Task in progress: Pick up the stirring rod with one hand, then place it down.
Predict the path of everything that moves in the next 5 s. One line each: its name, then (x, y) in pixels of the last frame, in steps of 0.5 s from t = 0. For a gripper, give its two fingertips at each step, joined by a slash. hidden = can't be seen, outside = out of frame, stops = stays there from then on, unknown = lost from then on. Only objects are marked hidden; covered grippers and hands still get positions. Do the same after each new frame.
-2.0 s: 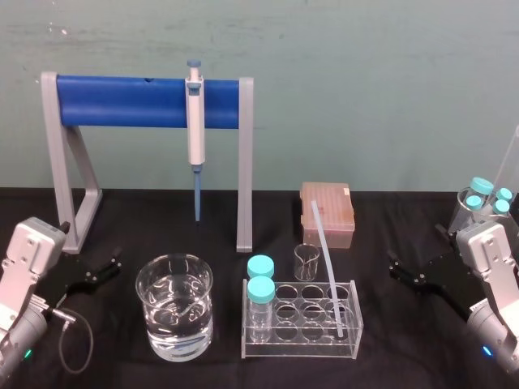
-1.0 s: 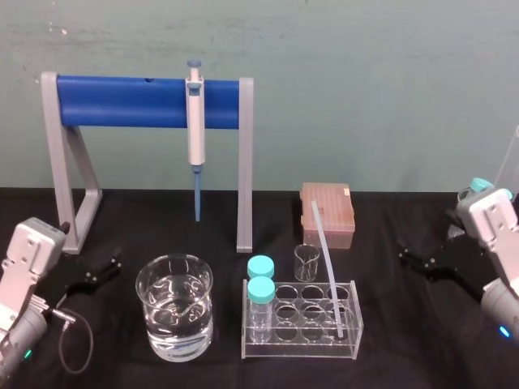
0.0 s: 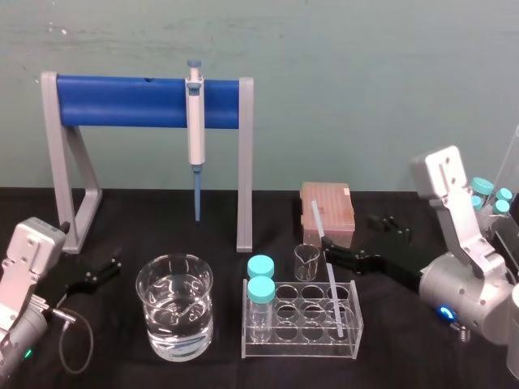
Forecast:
white plastic stirring rod: (329, 269) (329, 269) (329, 269) (329, 269) (331, 269) (337, 261) (343, 242) (349, 220) (351, 193) stops
robot's right gripper: (323, 239)/(367, 219) (303, 243)/(343, 225) (297, 245)/(335, 227) (296, 242)/(328, 227) (305, 236)/(319, 229) (312, 233)/(315, 232) (317, 224)/(321, 223) (329, 184)/(333, 183) (329, 155)/(333, 153) stops

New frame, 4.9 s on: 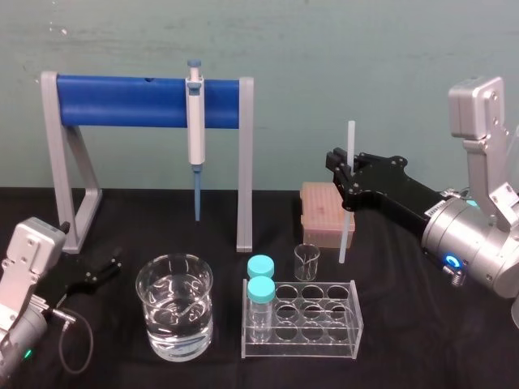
white plastic stirring rod: (349, 192) (349, 192) (349, 192) (349, 192) (354, 194) (360, 196) (359, 209) (353, 224) (348, 236) (347, 250) (346, 260)
robot's right gripper: (327, 156)/(331, 154) (327, 156)/(331, 154) (327, 156)/(331, 154) (327, 156)/(331, 154) (327, 156)/(331, 154) (335, 153)/(338, 150) (345, 172)/(348, 170) (330, 190)/(334, 188) (326, 200)/(330, 198) (326, 215)/(329, 213) (328, 228)/(331, 226)

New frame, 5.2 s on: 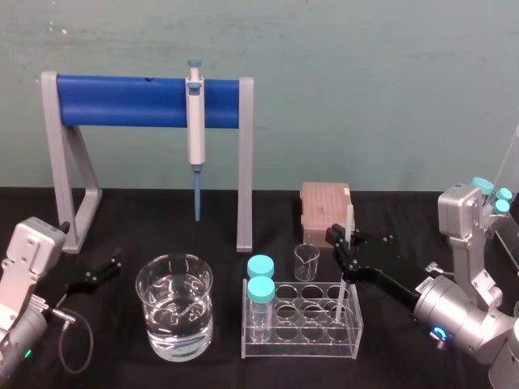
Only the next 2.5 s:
white plastic stirring rod: (345, 264) (339, 266) (333, 268) stops
robot's right gripper: (327, 230)/(330, 228) (324, 235)/(329, 232) (314, 236)/(335, 223) (323, 214)/(363, 192) (371, 207)/(419, 194) (364, 226)/(411, 215)

